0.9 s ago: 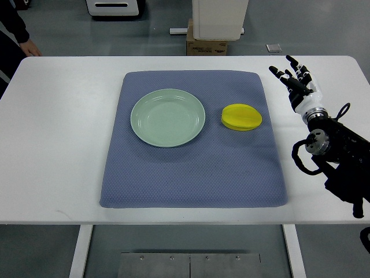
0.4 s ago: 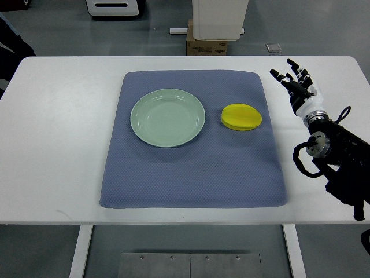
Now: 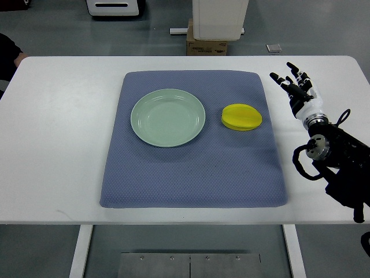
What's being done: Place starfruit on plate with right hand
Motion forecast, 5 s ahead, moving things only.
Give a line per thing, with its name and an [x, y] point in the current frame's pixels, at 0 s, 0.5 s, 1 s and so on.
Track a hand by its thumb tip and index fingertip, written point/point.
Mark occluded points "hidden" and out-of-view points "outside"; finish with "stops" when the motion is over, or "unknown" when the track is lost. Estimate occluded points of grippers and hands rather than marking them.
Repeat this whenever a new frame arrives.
right robot hand: [282, 85]/[271, 74] [283, 84]/[272, 73] [289, 76]/[279, 64] [290, 77]/[279, 65] [289, 71]/[277, 59] [270, 91]/[267, 69] [251, 111]/[257, 79] [244, 121]/[250, 87] [240, 128]/[243, 94] [236, 135]/[237, 101] [232, 135]/[233, 103]
human hand on the left: [21, 68]/[29, 67] [18, 69]/[27, 68] [21, 66]/[30, 66] [43, 56]/[54, 57] [17, 69]/[26, 68] outside outside outside outside [12, 80]/[17, 79] [12, 80]/[17, 79]

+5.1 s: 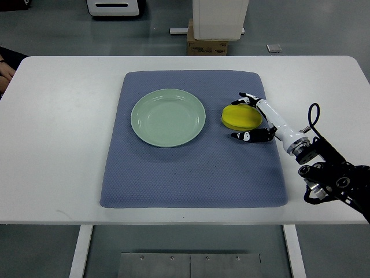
yellow starfruit: [242, 117] [242, 116] [244, 109] [247, 98] [246, 84] [212, 89] [194, 94] [190, 103] [187, 114] [185, 118] [185, 118]
right robot hand: [231, 135]/[232, 104] [231, 129]/[231, 101] [233, 118]/[235, 93] [236, 104]/[239, 81] [235, 88]/[241, 66] [201, 95]/[205, 71] [183, 100]/[187, 76] [182, 105]/[187, 76] [183, 108]/[190, 74] [195, 98]/[205, 66] [216, 82]/[230, 53]
human hand on the left: [12, 80]/[17, 79] [12, 80]/[17, 79] [12, 80]/[17, 79] [12, 80]/[17, 79] [12, 80]/[17, 79] [12, 80]/[17, 79] [12, 80]/[17, 79] [12, 80]/[17, 79] [12, 80]/[17, 79] [13, 76]/[20, 75] [17, 68]/[24, 68]

